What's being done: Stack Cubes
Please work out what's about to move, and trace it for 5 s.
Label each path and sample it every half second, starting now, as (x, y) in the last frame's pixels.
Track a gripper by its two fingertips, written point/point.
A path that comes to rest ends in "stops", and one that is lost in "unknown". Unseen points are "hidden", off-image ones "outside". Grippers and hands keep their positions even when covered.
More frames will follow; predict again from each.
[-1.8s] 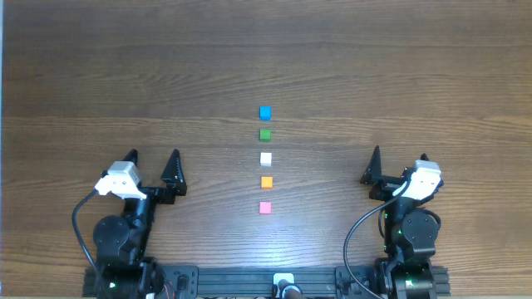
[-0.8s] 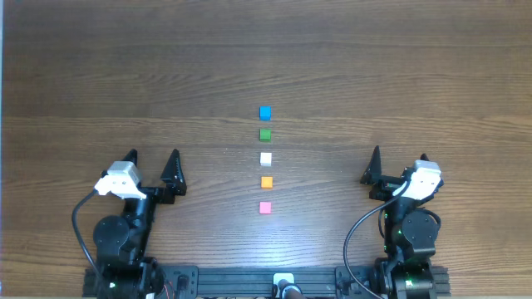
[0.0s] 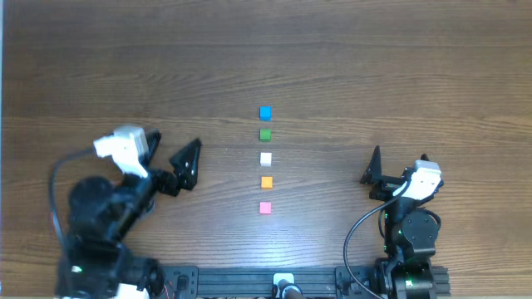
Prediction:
robot's left gripper: (161, 132)/(198, 139) (192, 127)/(232, 122) (238, 172)/(282, 164) (248, 207)/(287, 201) (248, 213)/(285, 208) (248, 213)/(282, 209) (253, 213)/(283, 211) (257, 212)/(276, 211) (262, 212)/(272, 212) stops

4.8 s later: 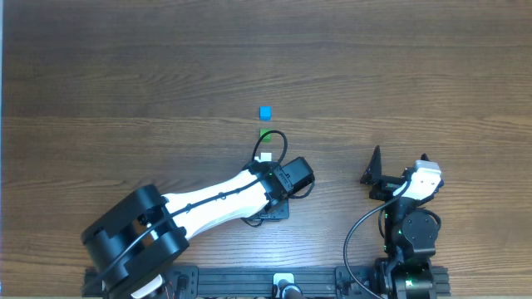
robot's left gripper: (262, 212)/(270, 212) (270, 188)/(279, 187) (262, 154)/(271, 152) (263, 158)/(272, 157) stops

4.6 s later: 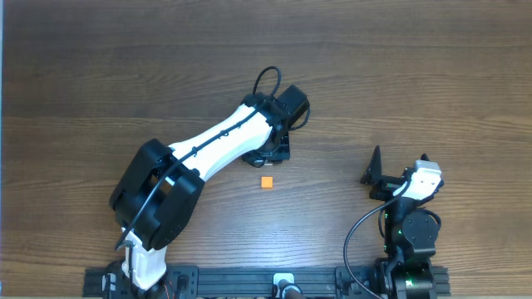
robot's left gripper: (262, 160)/(271, 160) (262, 160)/(271, 160) (263, 160)/(271, 160) (263, 160)/(271, 160) (264, 160)/(272, 160) (264, 159)/(272, 159) (264, 159)/(272, 159) (264, 159)/(272, 159) (263, 159)/(274, 159) (256, 160)/(280, 158) (256, 171)/(281, 169)

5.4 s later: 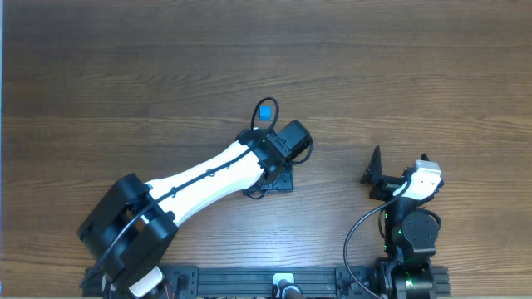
robot's left gripper: (259, 186)/(283, 184) (259, 187)/(282, 186) (261, 186)/(282, 184) (262, 189)/(275, 188) (264, 188)/(273, 188) (262, 189)/(270, 188) (266, 167)/(275, 166) (259, 148)/(267, 147) (262, 154)/(270, 153) stops

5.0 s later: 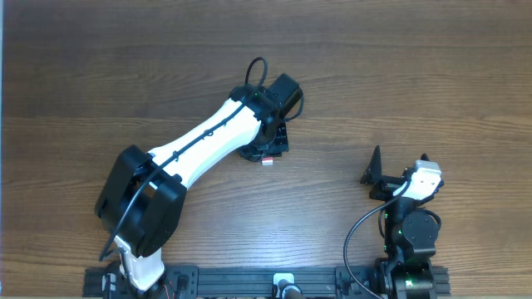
robot's left gripper: (264, 155)/(272, 154) (264, 156)/(272, 155) (264, 156)/(272, 155) (264, 156)/(272, 155) (263, 156)/(273, 155) (262, 156)/(274, 154) (251, 157)/(286, 153) (250, 151)/(288, 146) (221, 116)/(267, 105) (109, 141)/(151, 129) (120, 143)/(164, 144)

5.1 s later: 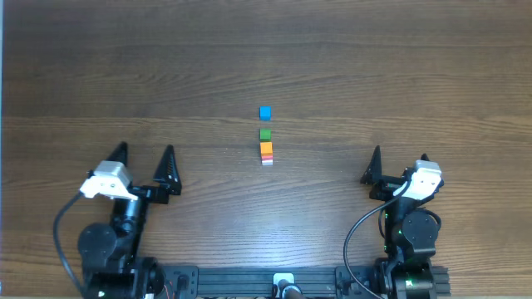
robot's left gripper: (128, 144)/(170, 147) (145, 151)/(185, 156) stops
robot's right gripper: (378, 147)/(422, 154) (378, 147)/(422, 154) (378, 147)/(422, 154) (378, 147)/(422, 154) (355, 154)/(396, 151) (373, 154)/(428, 143) (316, 92)/(366, 76) (256, 94)/(298, 85) (247, 122)/(284, 117) (248, 136)/(284, 133) (248, 138)/(283, 136)

